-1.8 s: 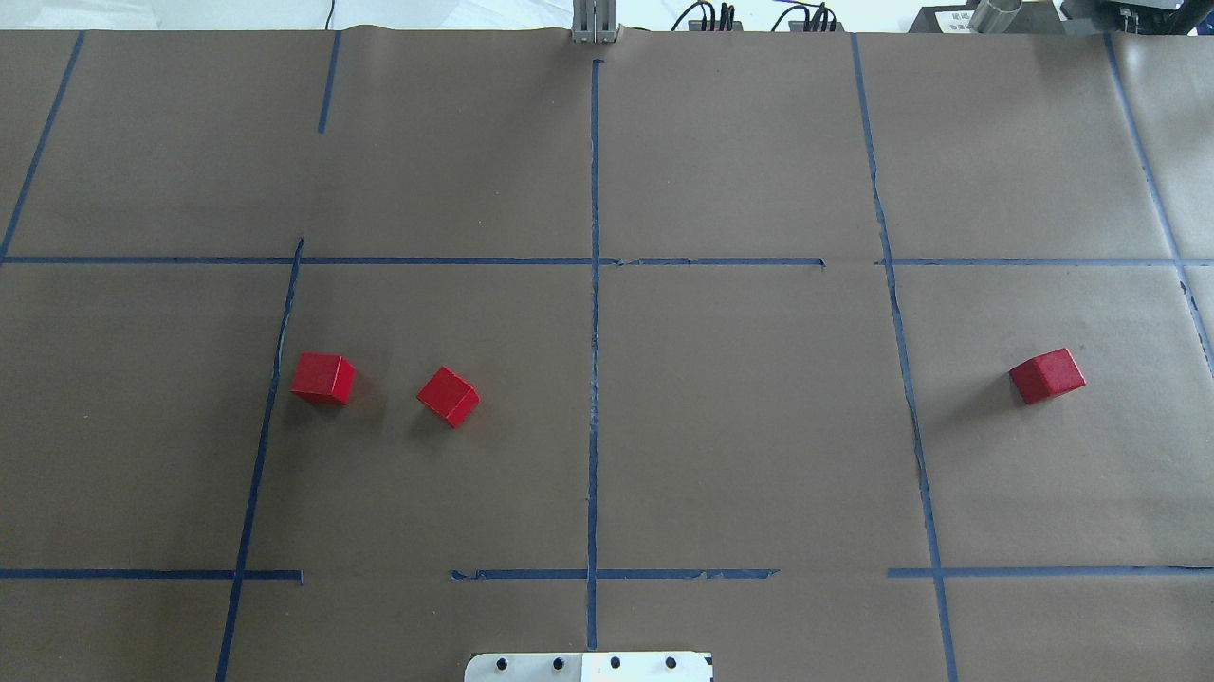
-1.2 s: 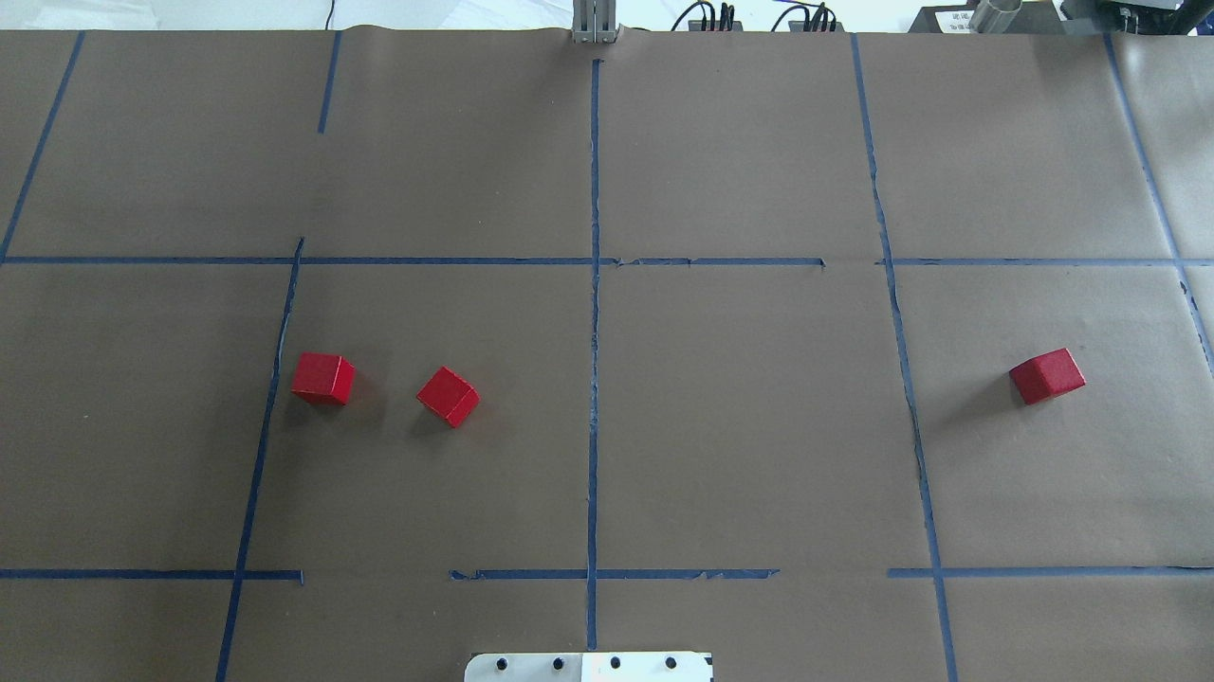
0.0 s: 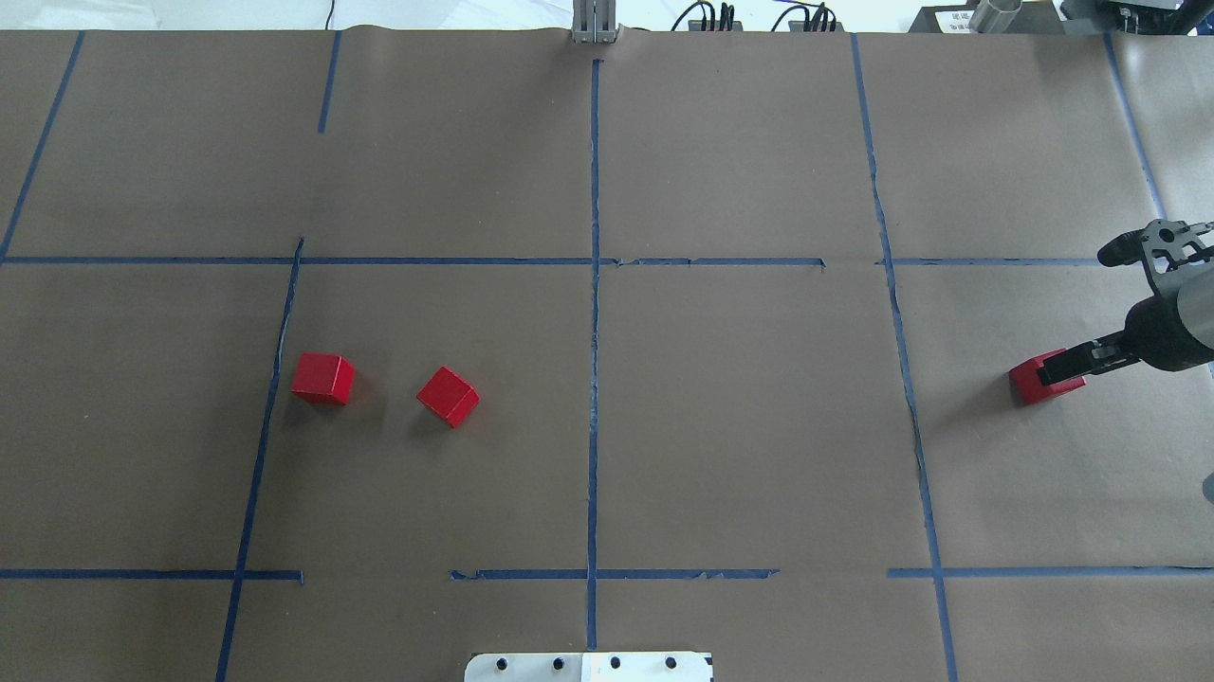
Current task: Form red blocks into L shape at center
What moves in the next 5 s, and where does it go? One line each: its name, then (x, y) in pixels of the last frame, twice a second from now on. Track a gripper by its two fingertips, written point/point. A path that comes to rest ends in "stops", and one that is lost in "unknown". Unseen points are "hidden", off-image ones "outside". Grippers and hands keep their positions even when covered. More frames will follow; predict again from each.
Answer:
red cube: (1047, 375) (1047, 375) (1047, 375) (1047, 375) (972, 349) (803, 345) (637, 368) (590, 386) (593, 397) (596, 407) (596, 411)
robot's right gripper: (1039, 380)/(1103, 363) (1024, 383)/(1086, 365) (1014, 390)/(1072, 371) (1015, 389)/(1055, 376) (968, 364)/(1004, 352) (774, 348)/(816, 343) (596, 367)/(638, 370) (557, 398)/(599, 400) (566, 407)/(608, 408) (572, 415)/(613, 416) (570, 419)/(614, 419)

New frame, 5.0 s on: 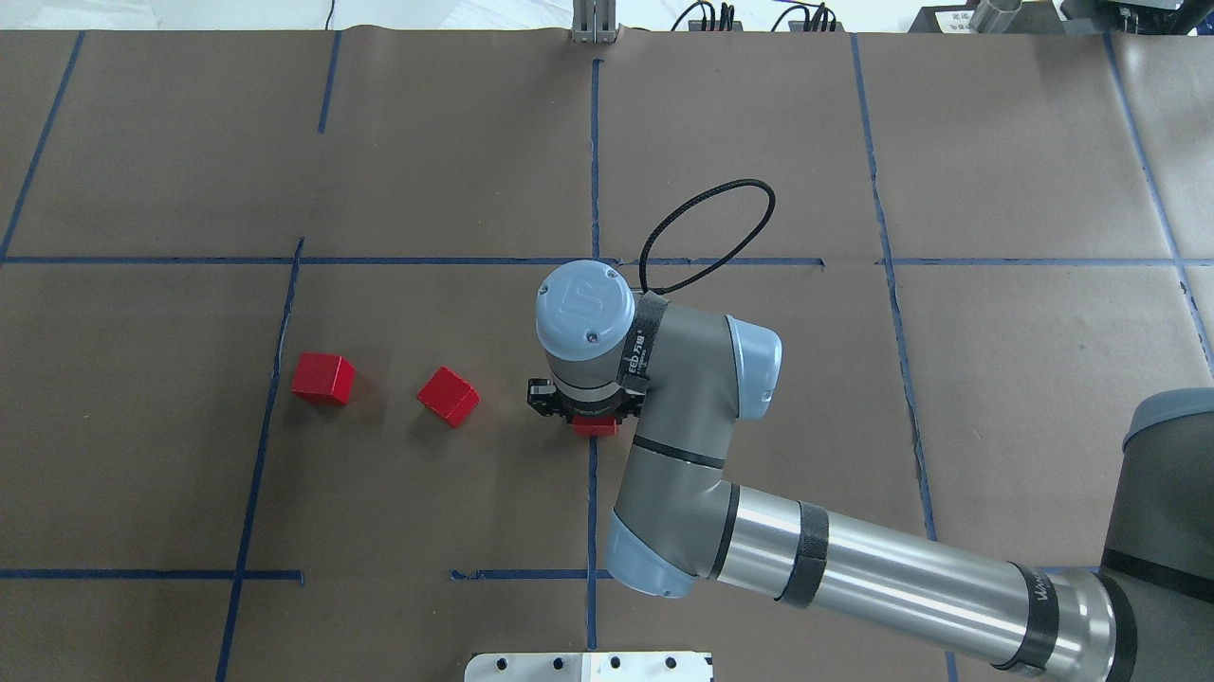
robot's left gripper: outside outside outside outside outside outside outside (176, 251)/(235, 279) (370, 335)/(437, 360) (414, 355)/(479, 381) (420, 376)/(484, 403)
robot's right gripper: (570, 419)/(614, 419) (553, 412)/(621, 413) (568, 324)/(643, 329) (767, 221)/(843, 216) (1039, 208)/(1107, 182) outside outside stops

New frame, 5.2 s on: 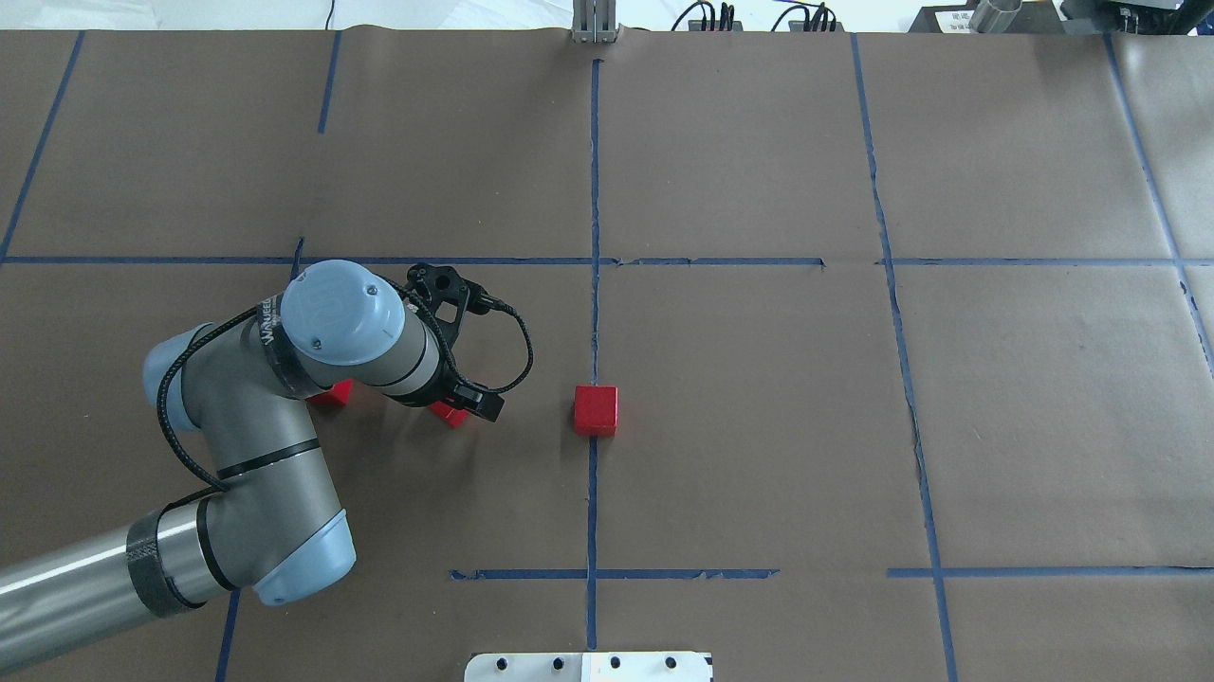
red cube: (448, 396) (448, 398) (461, 402) (496, 379) (529, 355) (585, 354) (597, 369) stops
robot's left gripper: (422, 382)/(484, 409) (428, 391)/(481, 414) (444, 387)/(489, 405) (481, 359)/(522, 364) (511, 341)/(553, 342) (563, 343)/(605, 339) (579, 361)/(620, 356) stops

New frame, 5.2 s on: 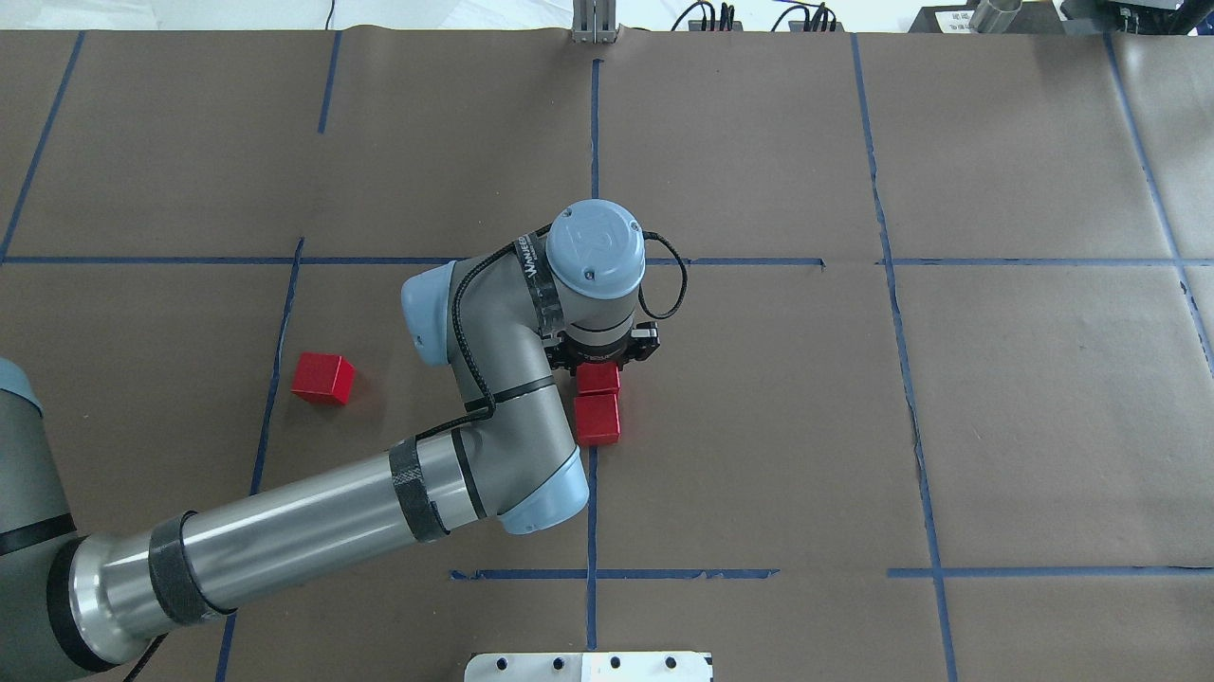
robot's left gripper: (576, 369)/(617, 365) (574, 369)/(614, 365) (573, 369)/(615, 365) (563, 357)/(632, 352) (513, 326)/(585, 324) (371, 323)/(445, 329) (294, 333)/(367, 340) (286, 342)/(357, 349) (282, 348)/(353, 355) (282, 352)/(352, 359) (295, 373)/(364, 378)

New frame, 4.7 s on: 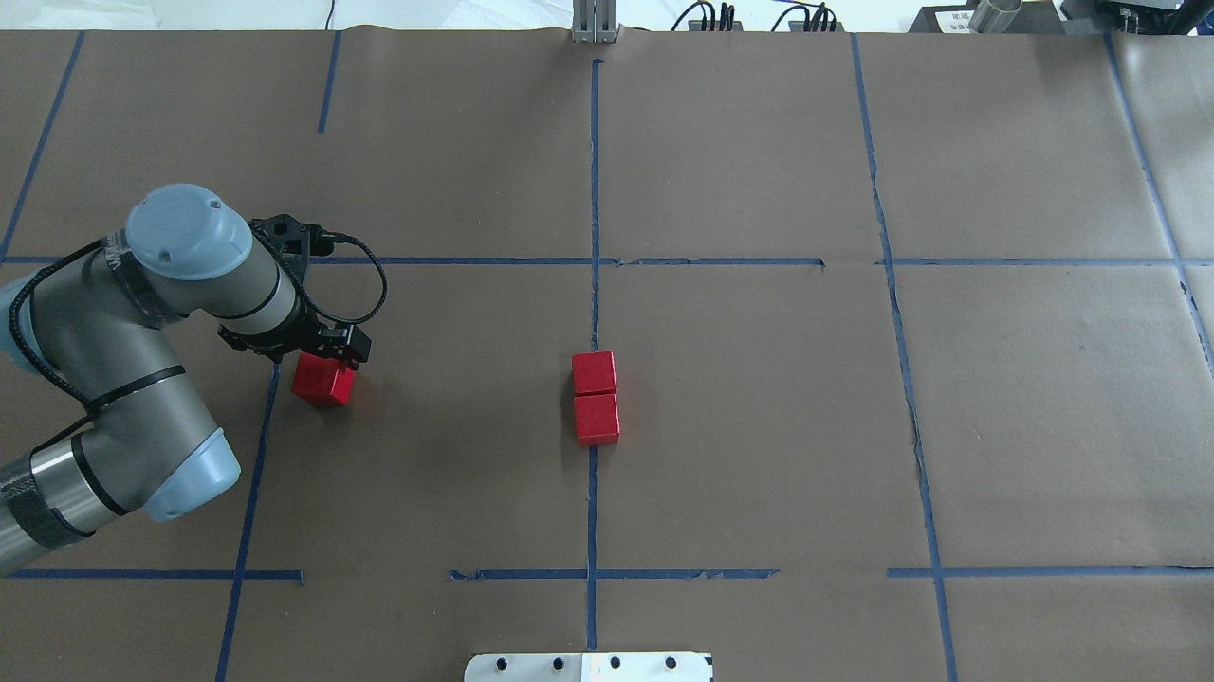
red cube: (322, 379) (322, 381) (352, 373) (427, 336) (463, 348) (493, 359) (512, 366) (532, 374) (548, 375) stops
robot's left gripper: (285, 358)/(355, 364) (303, 379)/(368, 384) (339, 374)/(381, 374) (410, 342)/(452, 329) (468, 357)/(496, 323) (489, 386)/(494, 343) (528, 398)/(525, 355) (541, 399)/(537, 358) (549, 397)/(546, 356) (553, 398)/(550, 358) (556, 405)/(553, 365)

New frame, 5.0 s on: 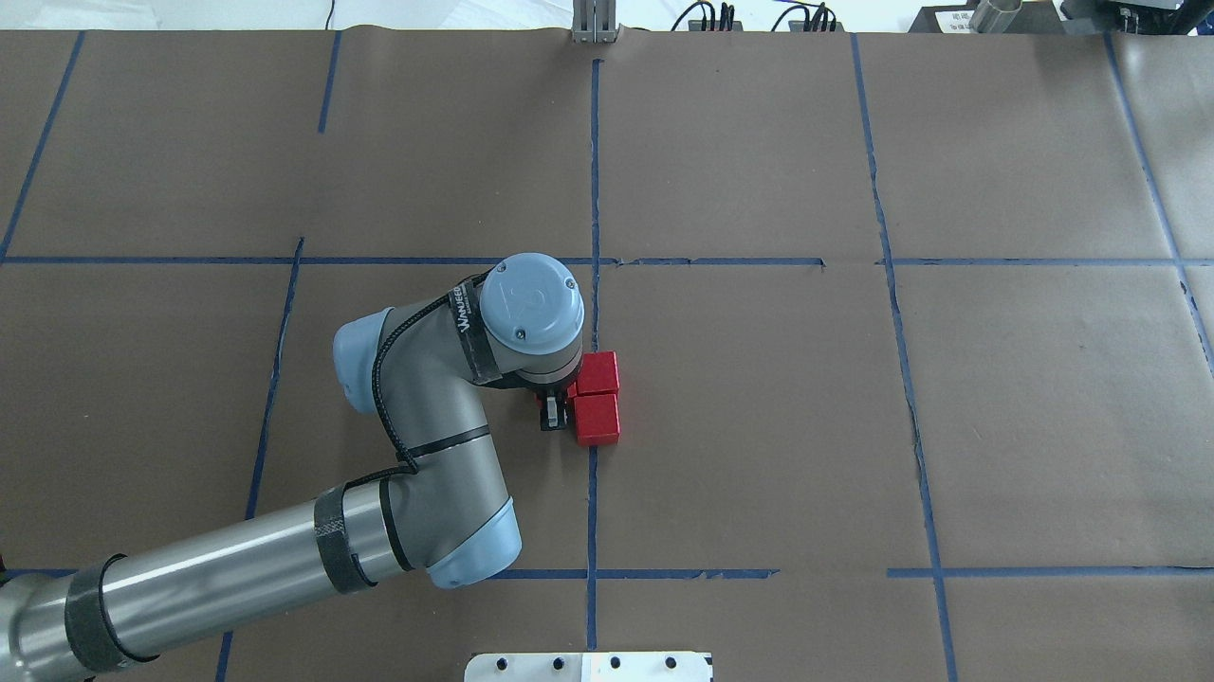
robot's left gripper: (556, 406)/(554, 365) (556, 414)/(554, 373) (550, 409)/(550, 341) (516, 392)/(527, 324) (401, 371)/(445, 307) (235, 324)/(312, 293) (10, 261)/(97, 269) outside outside outside outside

